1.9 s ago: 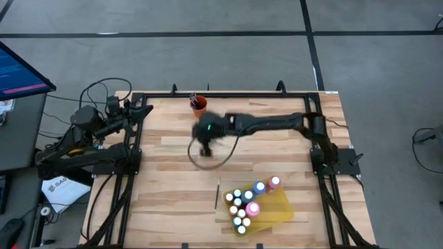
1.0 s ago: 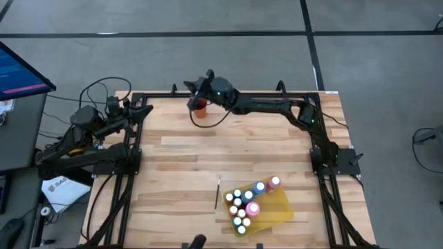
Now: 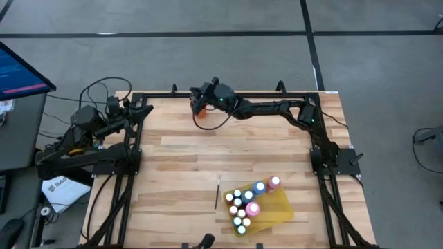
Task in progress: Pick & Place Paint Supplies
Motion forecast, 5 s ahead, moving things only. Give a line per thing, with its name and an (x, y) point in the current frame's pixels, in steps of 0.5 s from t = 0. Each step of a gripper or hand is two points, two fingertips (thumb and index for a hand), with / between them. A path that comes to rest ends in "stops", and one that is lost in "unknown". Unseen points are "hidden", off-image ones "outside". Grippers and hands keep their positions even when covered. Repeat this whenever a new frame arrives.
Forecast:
robot's left gripper: (153, 107)/(153, 107) (153, 106)/(154, 108) (153, 106)/(154, 109) (157, 108)/(157, 110) (161, 111)/(162, 114) (162, 112)/(162, 115) (167, 127)/(165, 131) (184, 165)/(183, 169) (197, 200)/(197, 200) (213, 203)/(213, 203) (216, 189)/(216, 189)
robot's right gripper: (191, 88)/(191, 87) (190, 99)/(195, 94) (204, 155)/(210, 151) (213, 174)/(218, 171) (216, 180)/(222, 177) (215, 180)/(219, 179) (212, 178)/(214, 177) (235, 160)/(236, 157) (241, 156)/(243, 154) (241, 160)/(242, 158) (241, 164)/(243, 162)

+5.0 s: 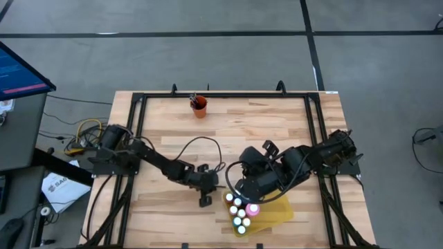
thin black paintbrush: (217, 187) (223, 169) (227, 152) (233, 142) (242, 139) (251, 136) (253, 133) (253, 134) (253, 134) (236, 122) (219, 110)
robot's left gripper: (216, 189)/(216, 189) (219, 169)/(219, 169) (226, 157)/(226, 159) (207, 129)/(207, 134) (178, 117)/(179, 123) (182, 121)/(183, 126) (182, 121)/(183, 126) (182, 120)/(183, 125) (182, 120)/(183, 125) (180, 119)/(181, 124) (169, 116)/(170, 120)
robot's right gripper: (241, 164)/(243, 162) (242, 169)/(244, 167) (244, 169)/(245, 167) (254, 146)/(258, 143) (261, 144)/(266, 139) (264, 143)/(268, 138) (263, 139)/(267, 135) (263, 143)/(267, 138) (266, 145)/(267, 143) (263, 139)/(263, 139) (226, 127)/(226, 127)

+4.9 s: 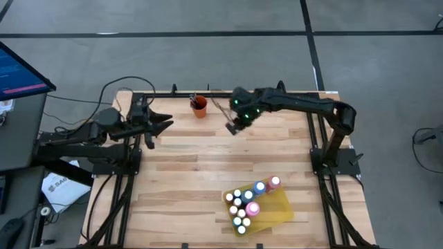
thin black paintbrush: (223, 113) (206, 101) (198, 113) (199, 111) (202, 115) (207, 128) (212, 141) stops
robot's left gripper: (172, 117)/(173, 121) (164, 113)/(164, 117) (164, 114)/(164, 117) (164, 114)/(164, 118) (164, 114)/(164, 118) (164, 113)/(164, 117) (164, 114)/(165, 118) (171, 118)/(172, 121) stops
robot's right gripper: (237, 129)/(237, 129) (211, 117)/(211, 117) (204, 128)/(204, 128) (207, 125)/(207, 125) (204, 124)/(204, 124) (203, 122)/(205, 123) (199, 116)/(201, 117) (213, 117)/(215, 116) (204, 126)/(209, 123) (206, 129)/(211, 127) (206, 134)/(211, 131)

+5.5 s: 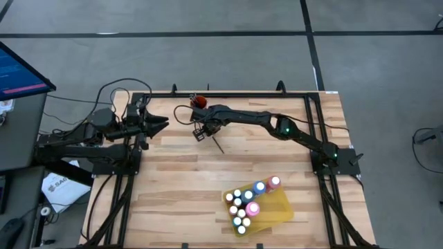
thin black paintbrush: (216, 142) (199, 126) (189, 103) (192, 98) (194, 99) (195, 100) (196, 100) stops
robot's left gripper: (169, 119)/(169, 123) (168, 121)/(169, 125) (162, 119)/(161, 123) (161, 119)/(161, 123) (162, 119)/(161, 123) (161, 118)/(162, 123) (161, 117)/(161, 121) (161, 116)/(161, 120) (161, 115)/(161, 119) (162, 113)/(163, 117) (162, 112)/(163, 116)
robot's right gripper: (210, 135)/(210, 135) (191, 118)/(191, 118) (185, 79)/(185, 79) (189, 72)/(189, 72) (181, 76)/(181, 76) (185, 71)/(185, 71) (208, 65)/(208, 65) (211, 79)/(211, 79) (194, 84)/(194, 84) (198, 82)/(198, 82) (195, 89)/(198, 86)

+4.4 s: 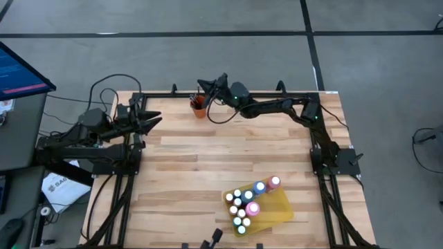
robot's left gripper: (161, 113)/(162, 118) (163, 112)/(164, 116) (146, 111)/(146, 114) (156, 124)/(156, 124) (160, 129)/(160, 129) (163, 131)/(163, 131) (164, 135)/(164, 135) (172, 140)/(172, 140) stops
robot's right gripper: (198, 81)/(198, 81) (196, 88)/(198, 86) (206, 82)/(207, 75) (258, 98)/(258, 96) (285, 111)/(285, 111) (277, 114)/(277, 114) (291, 113)/(291, 113) (282, 122)/(282, 122) stops

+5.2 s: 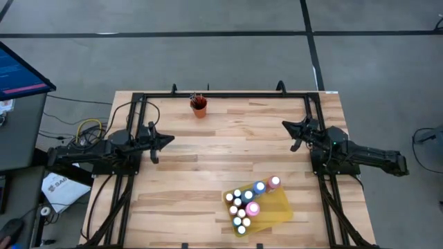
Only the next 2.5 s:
human hand: (0, 240)/(9, 237) (6, 225)/(18, 226) stops

